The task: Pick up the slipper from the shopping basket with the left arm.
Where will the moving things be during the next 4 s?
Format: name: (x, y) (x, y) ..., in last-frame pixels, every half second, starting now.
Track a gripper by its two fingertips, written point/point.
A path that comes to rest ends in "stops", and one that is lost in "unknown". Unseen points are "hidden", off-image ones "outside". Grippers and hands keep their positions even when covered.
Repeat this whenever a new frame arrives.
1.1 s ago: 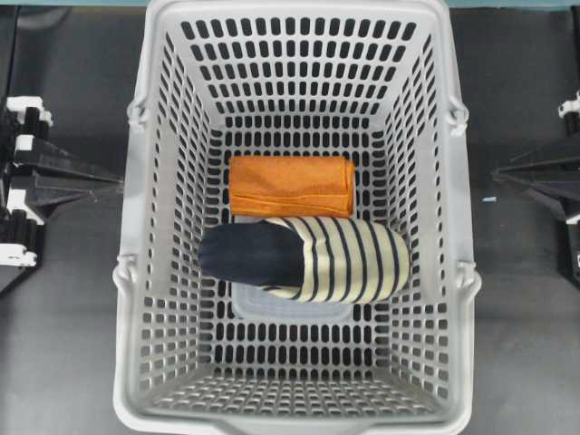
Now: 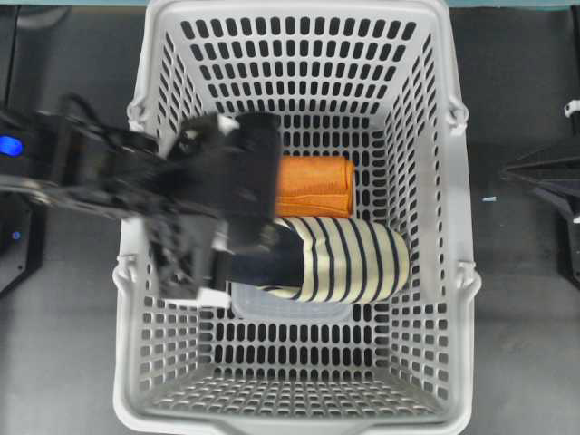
striped slipper with navy insole: (304, 259) (304, 259) (304, 259) (303, 261) (305, 263) (303, 252) (302, 242) (302, 236) (299, 234)
robot's left gripper: (282, 231)/(281, 238) (326, 236)/(319, 289) (338, 238)/(330, 310) (325, 250)/(321, 291) (329, 262)/(328, 271) (344, 240)/(342, 251) (332, 226)/(331, 236) (332, 221)/(331, 232) (330, 221)/(329, 232)
robot's right gripper: (525, 183)/(524, 170) (525, 186)/(524, 174) (525, 193)/(523, 180) (524, 194)/(522, 181) (520, 197)/(519, 184) stops

